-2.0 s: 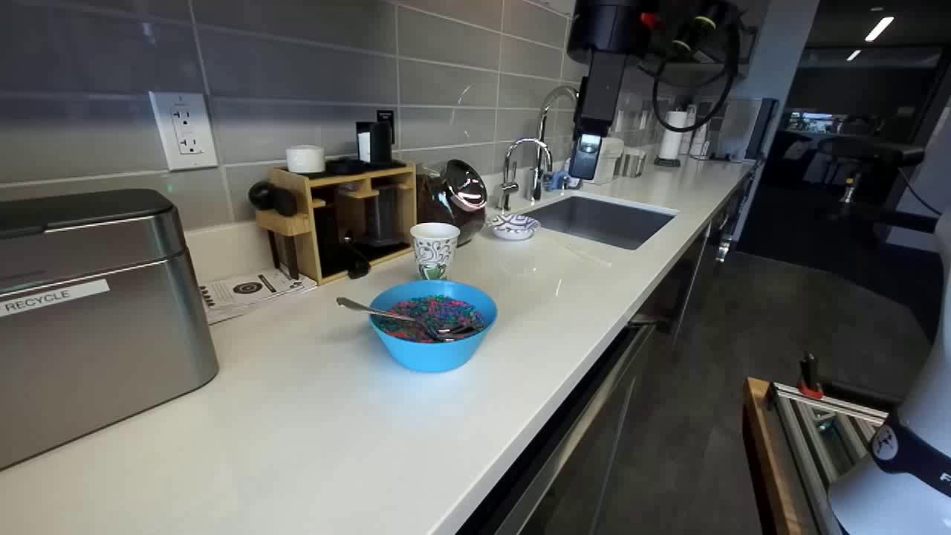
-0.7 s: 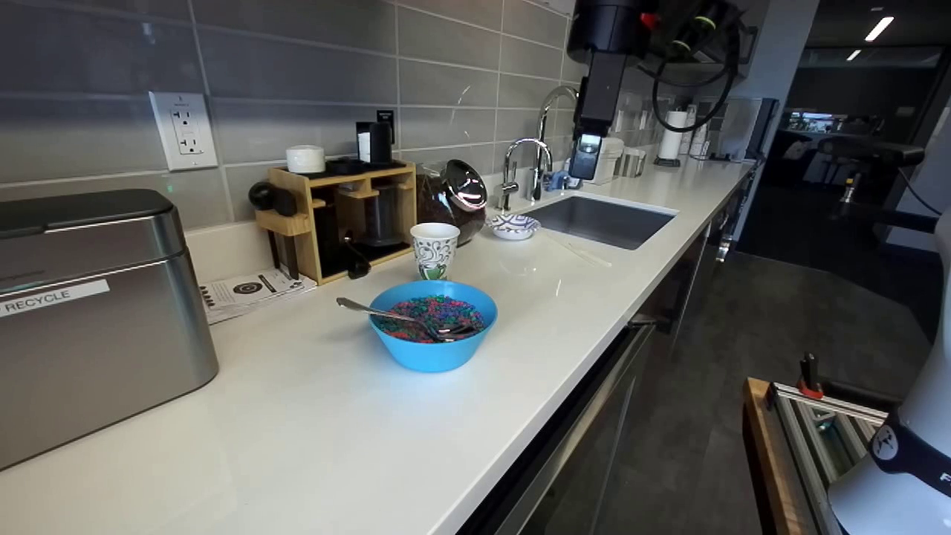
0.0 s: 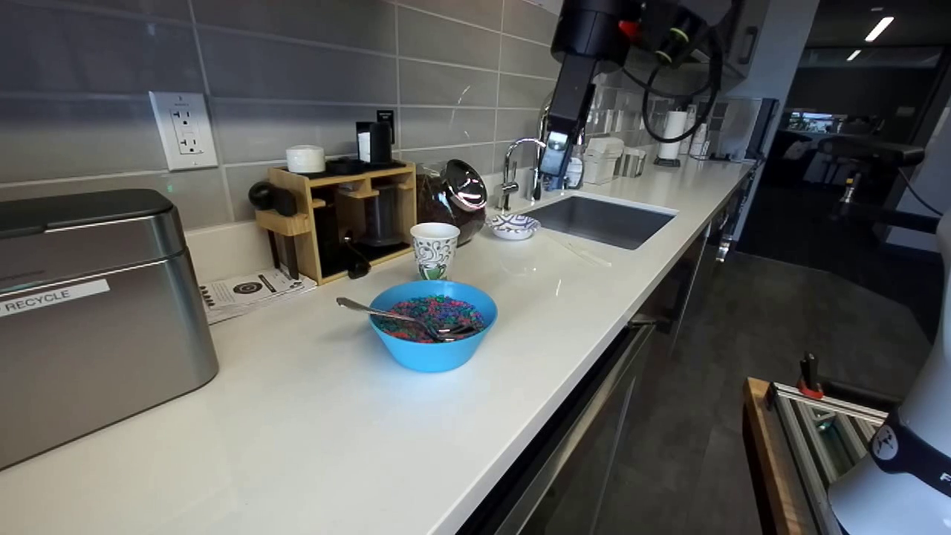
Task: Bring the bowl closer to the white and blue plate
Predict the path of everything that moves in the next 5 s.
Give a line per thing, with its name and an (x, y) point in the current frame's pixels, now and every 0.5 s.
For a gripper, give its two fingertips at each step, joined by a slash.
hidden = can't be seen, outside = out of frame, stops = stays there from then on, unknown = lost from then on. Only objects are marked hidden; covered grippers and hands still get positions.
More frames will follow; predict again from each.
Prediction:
gripper: (554, 175)/(549, 176) (531, 228)/(513, 231) (532, 270)/(505, 273) (528, 275)/(498, 276) (519, 277)/(487, 275) (500, 291)/(481, 287) (483, 299)/(478, 297) (476, 303)/(469, 300) (472, 303)/(470, 303) (474, 301)/(473, 301) (484, 298)/(483, 298)

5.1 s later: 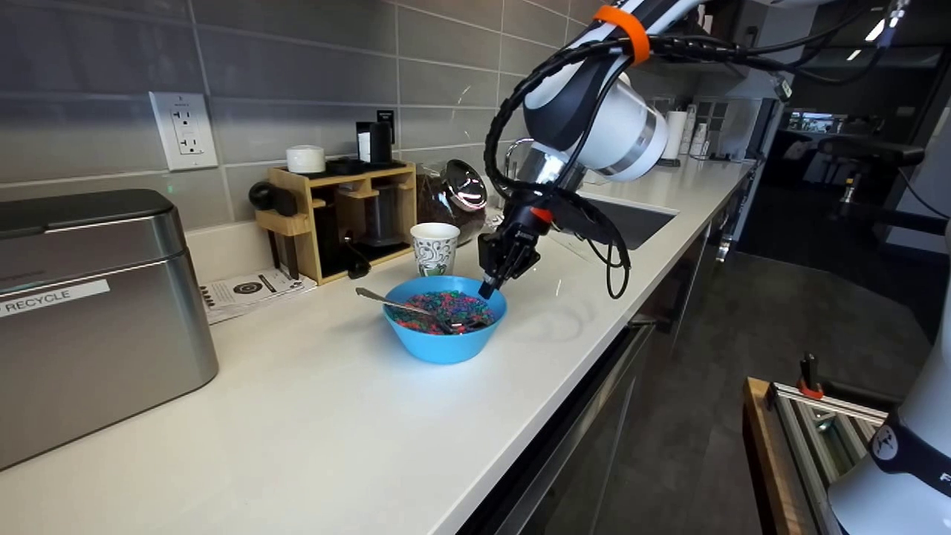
blue bowl with colorful cereal and spoon: (444, 318) (475, 310) (515, 296) (546, 284) (560, 275) (559, 267) (548, 254) (526, 248) (516, 247) stops
gripper: (486, 297)/(485, 297) (513, 291)/(513, 291) (551, 281)/(550, 281) (583, 271)/(582, 270) (599, 267)/(598, 267) (598, 262)/(597, 262) (587, 256)/(586, 256) (564, 250)/(563, 250) (555, 248)/(544, 240) (583, 240)/(551, 223) (609, 214)/(574, 210)

